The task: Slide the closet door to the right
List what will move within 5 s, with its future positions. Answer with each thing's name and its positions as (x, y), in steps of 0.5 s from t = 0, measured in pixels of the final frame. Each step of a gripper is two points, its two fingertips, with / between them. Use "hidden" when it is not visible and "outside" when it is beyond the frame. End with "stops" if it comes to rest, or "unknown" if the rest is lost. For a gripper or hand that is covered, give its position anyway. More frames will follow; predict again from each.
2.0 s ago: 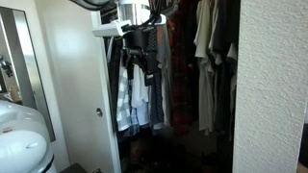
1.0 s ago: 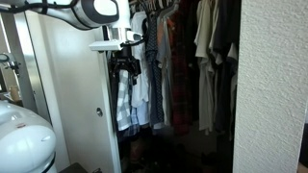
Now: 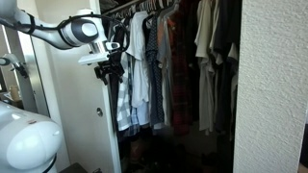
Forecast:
gripper: (122, 83)/(108, 85) (110, 85)/(97, 86) (102, 92)/(90, 92) (102, 100)/(89, 101) (103, 101)/(91, 102) (98, 103)/(86, 103) (92, 107)/(81, 107) (92, 113)/(83, 113) (98, 115)/(90, 116) (103, 115)/(95, 116) (107, 115)/(100, 115)

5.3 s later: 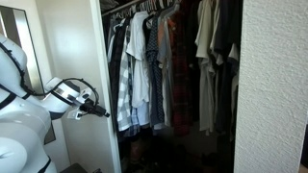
white sliding closet door: (81, 84) (81, 84) (82, 84) (85, 84) (88, 84) (90, 85) (92, 85) (94, 86) (96, 86) stops
gripper: (108, 116)/(101, 116) (109, 116)/(102, 116) (109, 115)/(104, 115) (112, 115)/(108, 116) (116, 117)/(113, 118) (118, 118)/(116, 120) (121, 118)/(119, 120) (123, 117)/(121, 121) (126, 117)/(125, 122) (126, 115)/(126, 122) (125, 113)/(126, 120)

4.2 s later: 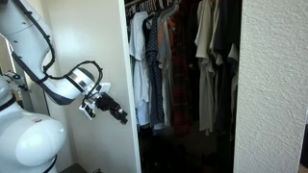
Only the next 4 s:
gripper: (126, 116)/(126, 122) (125, 114)/(126, 121) (125, 113)/(126, 121) (125, 113)/(126, 120) (122, 108)/(122, 115) (116, 103)/(116, 110) (110, 97)/(109, 101) (105, 92)/(105, 94) (105, 91)/(103, 92)

